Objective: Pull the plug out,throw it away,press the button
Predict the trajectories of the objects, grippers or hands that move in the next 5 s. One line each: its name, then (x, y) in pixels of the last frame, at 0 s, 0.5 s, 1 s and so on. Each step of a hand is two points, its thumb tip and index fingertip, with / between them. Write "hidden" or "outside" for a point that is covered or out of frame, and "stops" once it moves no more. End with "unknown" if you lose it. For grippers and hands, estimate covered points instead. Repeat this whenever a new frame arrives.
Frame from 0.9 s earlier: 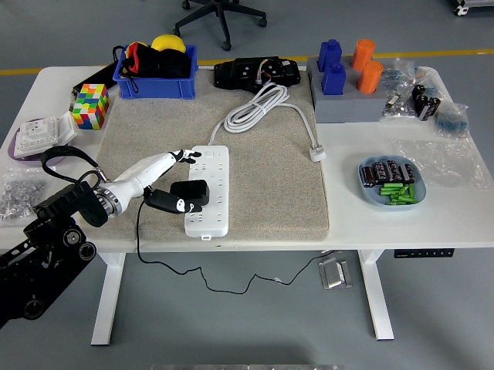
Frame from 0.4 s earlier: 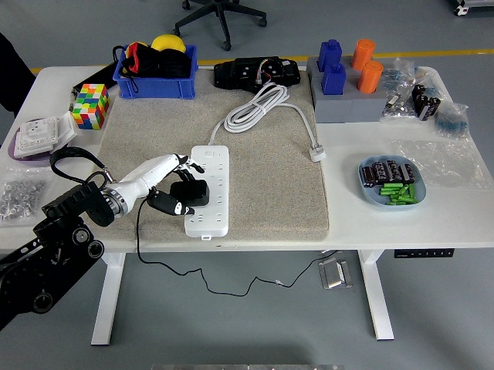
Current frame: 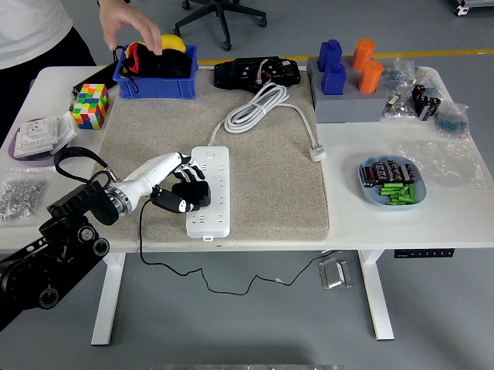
black power adapter plug: (191, 193) (195, 191) (178, 160) (140, 151) (139, 161) (136, 170) (134, 173) (134, 173) (134, 173) hidden hidden
white and black robot hand: (198, 207)/(205, 178) (204, 203)/(208, 174) (188, 173)/(189, 143) (152, 162)/(148, 134) (152, 171)/(148, 142) (159, 175)/(148, 133) (183, 151)/(166, 106) (202, 144)/(198, 113) (205, 146)/(217, 141) (203, 150)/(216, 149) (200, 154)/(213, 153)
human hand: (113, 49)/(152, 49) (188, 150)/(226, 156) (193, 144)/(231, 159) (195, 145)/(235, 155) stops

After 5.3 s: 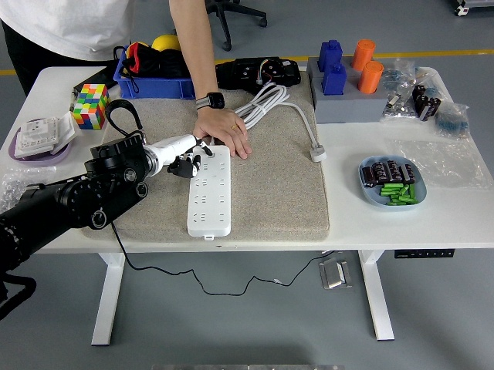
white and black robot hand: (198, 156)/(211, 155) (205, 134)/(219, 129) (174, 116)/(184, 101) (156, 142)/(130, 105) (140, 128)/(115, 104) (132, 134)/(100, 99) (129, 131)/(96, 93) (133, 133)/(102, 93) (136, 136)/(107, 96) (137, 138)/(110, 99) (138, 139)/(113, 101)
human hand: (194, 145)/(233, 155) (196, 144)/(233, 155) (167, 76)/(194, 78) (31, 27)/(39, 30) outside outside outside outside outside outside outside

